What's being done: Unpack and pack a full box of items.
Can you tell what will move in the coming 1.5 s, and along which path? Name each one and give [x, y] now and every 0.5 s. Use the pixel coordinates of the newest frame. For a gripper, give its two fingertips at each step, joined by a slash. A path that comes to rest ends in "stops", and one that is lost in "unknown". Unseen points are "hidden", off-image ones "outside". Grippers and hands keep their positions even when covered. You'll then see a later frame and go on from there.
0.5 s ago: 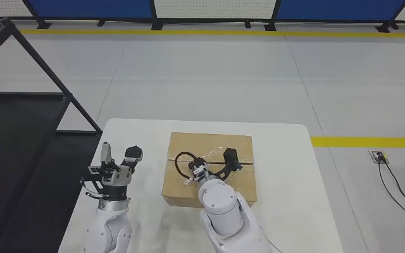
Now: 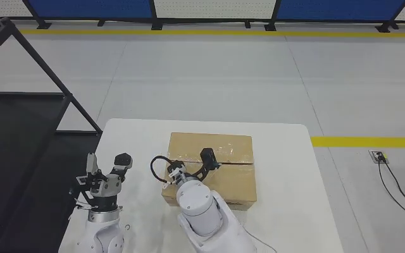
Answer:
robot's left gripper: [126, 154]/[88, 154] [128, 158]/[87, 160] [138, 154]/[91, 158] [139, 154]/[92, 158]
robot's right gripper: [174, 160]/[174, 160] [166, 158]/[166, 158] [239, 136]/[238, 137] [256, 128]/[230, 154]

